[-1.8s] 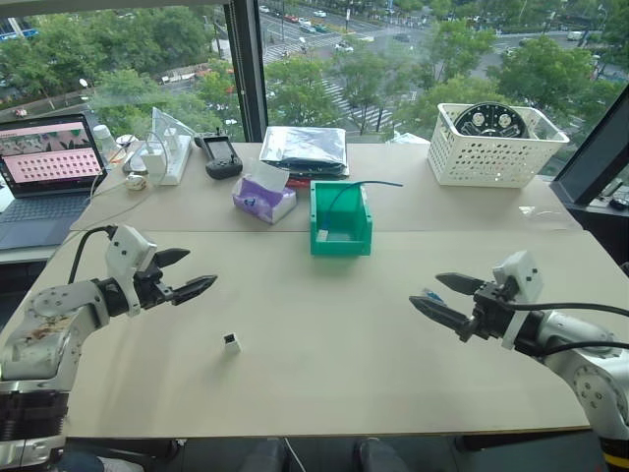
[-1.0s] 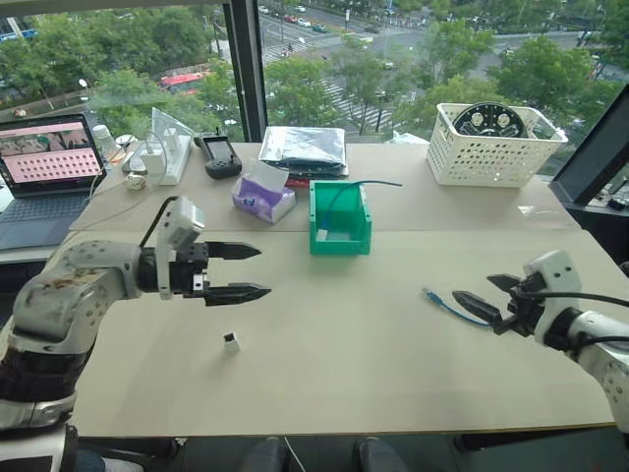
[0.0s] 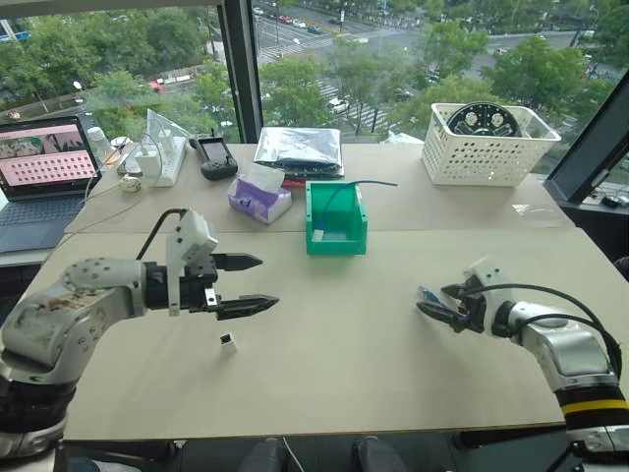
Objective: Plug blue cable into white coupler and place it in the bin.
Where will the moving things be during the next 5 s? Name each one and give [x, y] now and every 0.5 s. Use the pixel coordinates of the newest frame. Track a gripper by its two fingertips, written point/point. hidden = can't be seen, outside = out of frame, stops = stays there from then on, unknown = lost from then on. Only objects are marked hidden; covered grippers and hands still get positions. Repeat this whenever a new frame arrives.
blue network cable: [460, 315] [455, 313] [410, 313] [365, 313] [365, 313] [365, 313] [374, 301] [380, 289] [379, 285] [380, 285] [385, 285]
left gripper: [263, 262]/[279, 299] [262, 259]/[279, 297] [265, 268]/[277, 309] [268, 277]/[274, 322] [304, 305]/[308, 347] [316, 310]/[322, 346] [331, 307]/[337, 326] [343, 303]/[347, 310] [345, 299]/[348, 305] [347, 299]/[351, 305] [351, 297]/[355, 305]
right gripper: [440, 288]/[416, 304] [428, 295]/[422, 300] [376, 307]/[373, 317] [324, 320]/[324, 333] [355, 294]/[352, 325] [372, 285]/[364, 317] [373, 318]/[363, 345] [366, 318]/[361, 336] [359, 281]/[363, 288] [353, 275]/[357, 281] [353, 282]/[357, 288]

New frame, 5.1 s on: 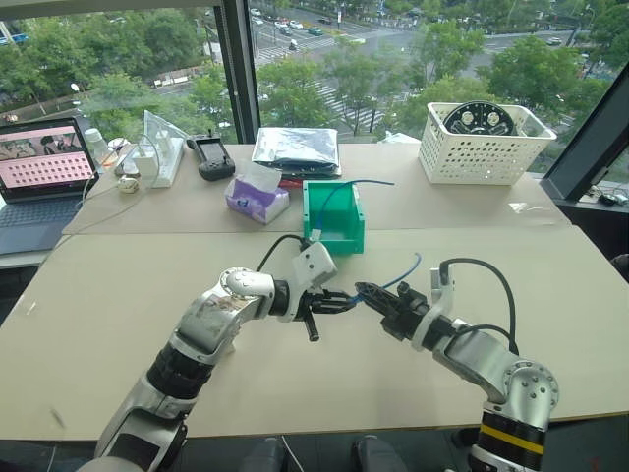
blue network cable: [386, 285] [394, 260] [378, 255] [362, 250] [347, 248] [348, 249] [349, 249] [371, 252] [399, 254] [426, 256] [436, 256]
white coupler: [231, 343] [231, 343] [231, 343] [231, 343] [231, 343] [229, 342] [236, 331] [283, 300] [307, 306] [331, 313] [339, 316]
left gripper: [352, 297]/[356, 305] [333, 270]/[349, 293] [287, 286]/[312, 304] [241, 302]/[275, 314] [208, 323]/[250, 329] [216, 328]/[242, 332] [232, 324]/[249, 329] [287, 293]/[289, 308] [316, 298]/[314, 322] [345, 303]/[339, 336] [350, 305]/[348, 339]
right gripper: [355, 284]/[358, 291] [360, 259]/[361, 265] [344, 256]/[346, 263] [329, 254]/[330, 260] [313, 255]/[316, 261] [313, 256]/[316, 262] [314, 256]/[317, 262] [335, 257]/[338, 263] [359, 256]/[362, 262] [383, 255]/[386, 262] [392, 255]/[394, 262]

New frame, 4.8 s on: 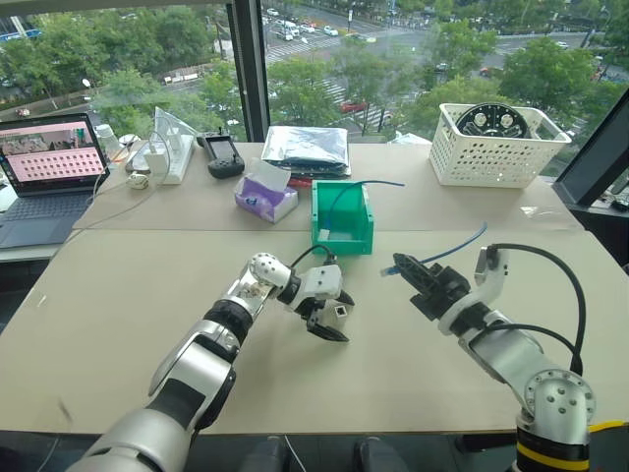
blue network cable: [436, 257] [435, 255] [434, 254] [424, 266] [406, 286] [401, 287] [398, 286] [396, 281] [394, 273] [392, 276] [388, 277]
left gripper: [355, 305]/[349, 341] [343, 305]/[346, 336] [332, 306]/[344, 331] [337, 310]/[346, 328] [345, 312]/[351, 326] [345, 312]/[350, 327] stops
right gripper: [393, 255]/[395, 262] [391, 255]/[393, 262] [389, 255]/[392, 262] [380, 270]/[382, 277] [365, 291]/[366, 300] [360, 294]/[361, 302] [359, 294]/[360, 302] [357, 295]/[359, 303] [355, 297]/[357, 305] [353, 299]/[355, 307] [351, 302]/[353, 310]

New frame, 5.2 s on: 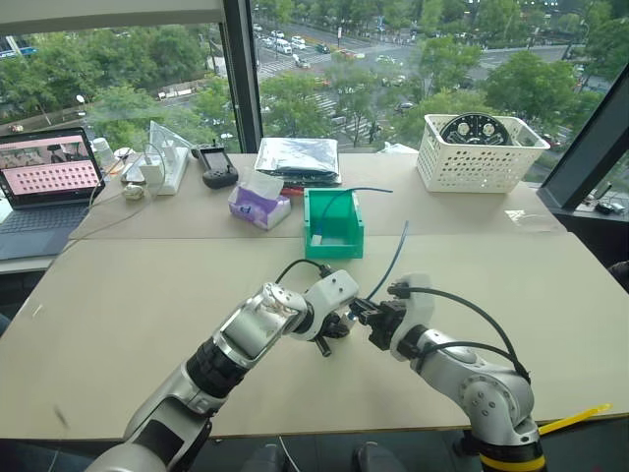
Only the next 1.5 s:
blue network cable: [385, 275] [404, 288] [378, 179] [344, 189]
white coupler: [348, 321] [361, 320] [345, 216] [327, 233]
left gripper: [343, 318]/[350, 332] [336, 320]/[358, 354] [293, 294]/[314, 320] [275, 258]/[304, 278]
right gripper: [350, 303]/[352, 311] [371, 296]/[372, 305] [351, 191]/[354, 199] [334, 180]/[340, 189]

